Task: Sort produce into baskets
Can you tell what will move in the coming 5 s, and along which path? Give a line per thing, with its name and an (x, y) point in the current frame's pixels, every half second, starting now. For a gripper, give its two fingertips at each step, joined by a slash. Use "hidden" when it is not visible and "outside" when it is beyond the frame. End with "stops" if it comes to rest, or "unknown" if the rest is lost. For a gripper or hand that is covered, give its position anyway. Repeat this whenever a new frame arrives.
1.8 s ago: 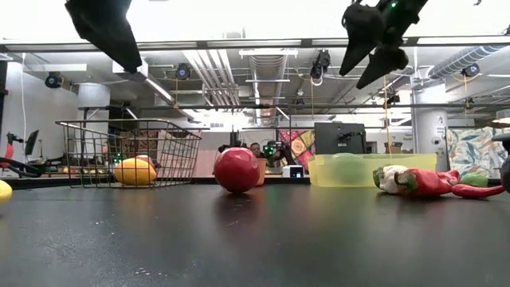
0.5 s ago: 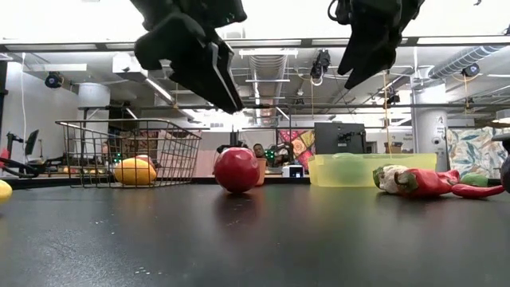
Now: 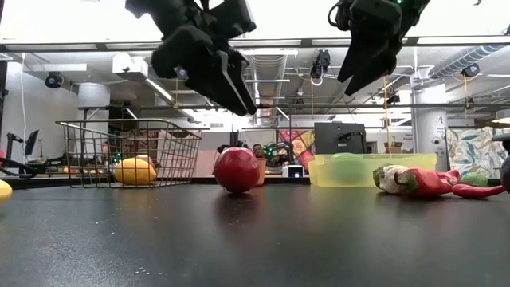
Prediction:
red apple: (237, 170) (237, 170) (237, 170) (237, 170) (237, 170) (237, 158) (229, 109) (184, 97) (165, 106) (164, 130) (163, 149)
left gripper: (244, 116)/(255, 112) (242, 128)/(250, 124) (238, 136)/(244, 130) (239, 147)/(244, 140) (241, 180)/(243, 168) (243, 170)/(243, 159) (235, 116)/(236, 108) (191, 101)/(191, 93) (172, 110)/(173, 103) (168, 136)/(172, 131) (165, 157)/(171, 153)

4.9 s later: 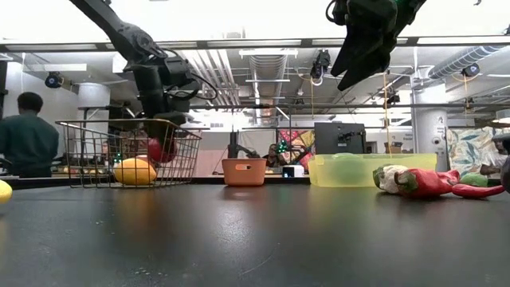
red apple: (163, 149) (163, 150) (164, 151) (166, 158) (168, 166) (169, 170) stops
left gripper: (165, 157)/(171, 153) (166, 157)/(172, 153) (167, 153)/(174, 148) (170, 132)/(178, 125) (173, 111)/(183, 102) (175, 96)/(185, 85) (174, 90)/(183, 79) (173, 83)/(182, 73) stops
right gripper: (332, 76)/(339, 90) (332, 76)/(339, 90) (332, 76)/(339, 91) (332, 76)/(343, 93) (332, 76)/(347, 95) (348, 86)/(359, 103) (388, 110)/(384, 121) (428, 134)/(410, 139) (449, 141)/(424, 142) (441, 123)/(421, 126) (441, 133)/(419, 132)

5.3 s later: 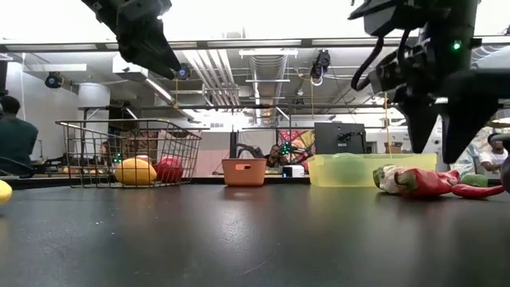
large red pepper: (426, 183) (426, 183) (428, 183) (427, 182) (396, 145) (353, 109) (348, 113) (379, 143) (379, 155) (379, 157) hidden
left gripper: (173, 80)/(181, 69) (174, 79)/(182, 69) (174, 78)/(182, 69) (175, 78)/(183, 68) (178, 81)/(187, 72) (180, 83)/(190, 75) (179, 81)/(189, 72) (178, 80)/(187, 69) (178, 80)/(187, 69) (176, 81)/(185, 69) (161, 81)/(170, 63)
right gripper: (448, 164)/(418, 154) (447, 180)/(412, 166) (456, 198)/(419, 180) (446, 200)/(423, 186) (407, 158)/(396, 150) (356, 118)/(354, 113) (345, 120)/(352, 115) (375, 150)/(387, 146) (377, 160)/(389, 158) (374, 161)/(388, 159) (363, 150)/(380, 149)

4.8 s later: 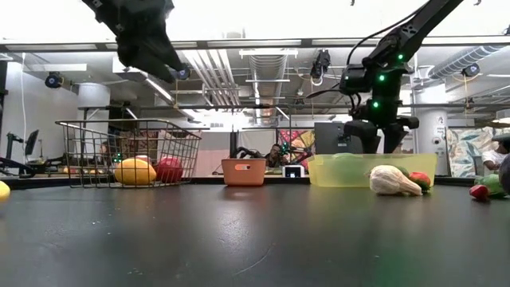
orange carrot: hidden hidden hidden hidden hidden hidden hidden hidden hidden (43, 159) (107, 97)
left gripper: (173, 82)/(182, 69) (144, 81)/(151, 53) outside outside outside outside outside outside outside (97, 152)/(89, 143) (148, 78)/(142, 73)
right gripper: (370, 160)/(387, 159) (353, 136)/(369, 134) (344, 128)/(360, 128) (338, 125)/(354, 126) (337, 124)/(353, 125) (337, 124)/(353, 125) (335, 124)/(351, 125) (335, 124)/(351, 125) (335, 124)/(351, 125) (335, 124)/(351, 125) (332, 122)/(348, 123)

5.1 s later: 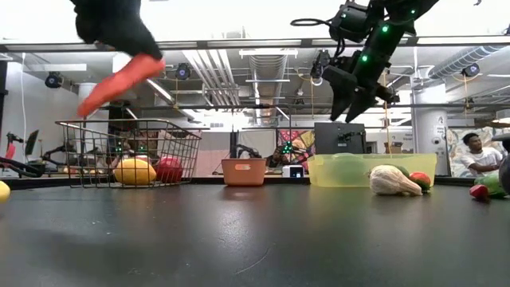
orange carrot: (123, 81) (175, 18) (193, 33) (211, 48) (219, 48) (227, 53) (233, 58) (273, 76) (312, 95) (344, 112) (356, 125)
left gripper: (160, 60)/(155, 56) outside outside (227, 8)/(222, 19) (230, 3)/(225, 14) (237, 8)/(231, 19) (236, 10)/(230, 23) (219, 22)/(212, 40) (204, 43)/(197, 61) (197, 55)/(190, 72) (197, 57)/(190, 73)
right gripper: (331, 121)/(347, 123) (309, 93)/(321, 96) (277, 63)/(286, 75) (245, 32)/(251, 54) (221, 37)/(231, 60) (218, 32)/(228, 52) (224, 43)/(230, 52) (264, 68)/(270, 69) (305, 93)/(311, 90) (337, 114)/(341, 109) (350, 129)/(353, 123)

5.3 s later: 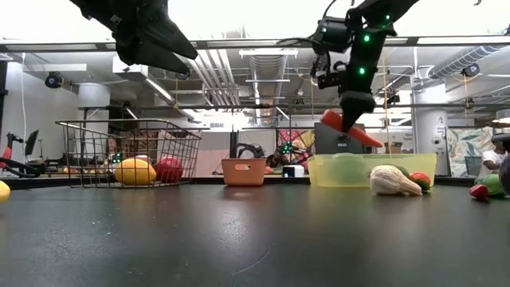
orange carrot: (349, 128) (350, 136) (351, 145) (352, 156) (351, 168) (351, 179) stops
left gripper: (197, 57)/(190, 73) (197, 57)/(190, 73) (197, 57)/(190, 73) (197, 57)/(190, 74) (193, 59)/(186, 77) (188, 62)/(180, 80) outside outside outside outside outside
right gripper: (344, 133)/(348, 128) (345, 141)/(349, 135) (345, 147)/(351, 140) (344, 146)/(354, 138) (339, 137)/(349, 129) (329, 124)/(337, 117) (322, 116)/(330, 111) (318, 112)/(325, 108) stops

